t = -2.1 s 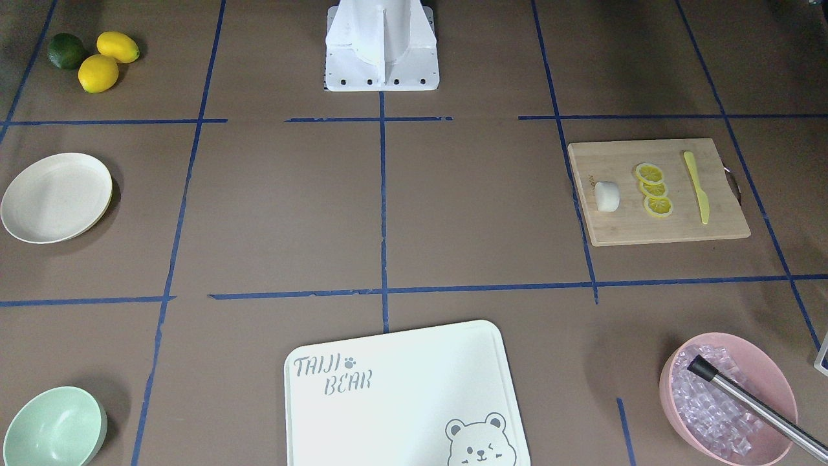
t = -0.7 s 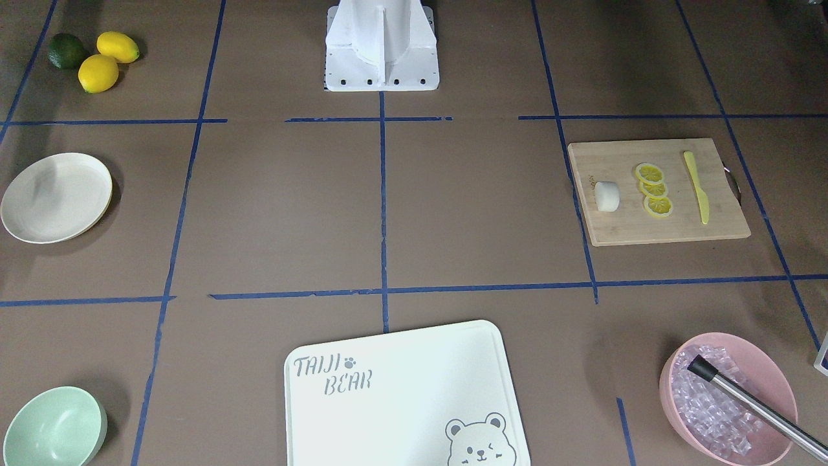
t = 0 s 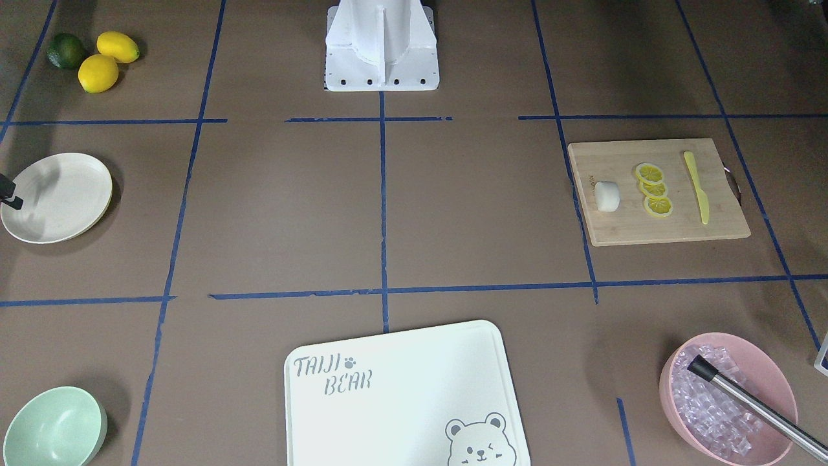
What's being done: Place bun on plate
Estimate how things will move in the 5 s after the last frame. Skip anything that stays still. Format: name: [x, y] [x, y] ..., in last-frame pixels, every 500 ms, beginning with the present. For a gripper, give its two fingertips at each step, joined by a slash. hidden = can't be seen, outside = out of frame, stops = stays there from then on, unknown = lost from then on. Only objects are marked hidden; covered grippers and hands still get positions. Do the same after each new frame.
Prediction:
round white plate: [56, 198] [67, 201] [78, 203] [143, 211] [267, 225] [358, 217] [388, 212] [393, 211] stops
robot's left gripper: outside outside outside outside outside outside outside outside outside/[826, 139] outside/[823, 146] outside/[826, 154]
robot's right gripper: [19, 206]/outside [13, 209]/[5, 209] [16, 208]/[14, 209] [61, 211]/[60, 212] [211, 223]/[209, 223] [327, 209]/[326, 209] [351, 200]/[349, 200] [348, 211]/[324, 207] [271, 244]/[222, 239] [69, 250]/[6, 258] outside

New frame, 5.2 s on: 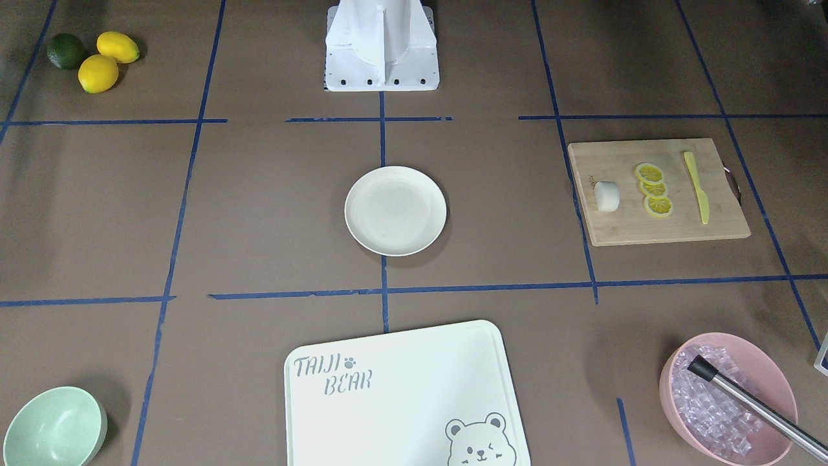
small white bun: [607, 195] [607, 195] [607, 195] [607, 195] [606, 196] [598, 198] [591, 200] [543, 200] [462, 197] [384, 195] [384, 195]
robot's left gripper: outside outside/[787, 180] [735, 198]/[687, 189] [653, 197]/[609, 194] [639, 195]/[597, 193] [624, 192]/[585, 190] [599, 195]/[590, 194] [551, 199]/[542, 199] [435, 195]/[424, 197] [390, 188]/[374, 192] [402, 182]/[360, 189]

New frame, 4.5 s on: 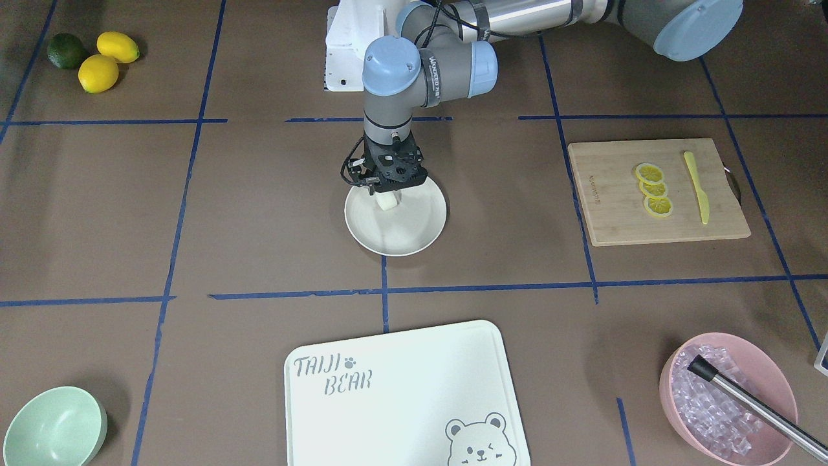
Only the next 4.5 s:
robot's left gripper: [390, 189]/[374, 192] [402, 182]/[360, 189] [469, 171]/[424, 172] [628, 178]/[580, 167] [792, 168]/[743, 155] outside/[821, 144] outside stops

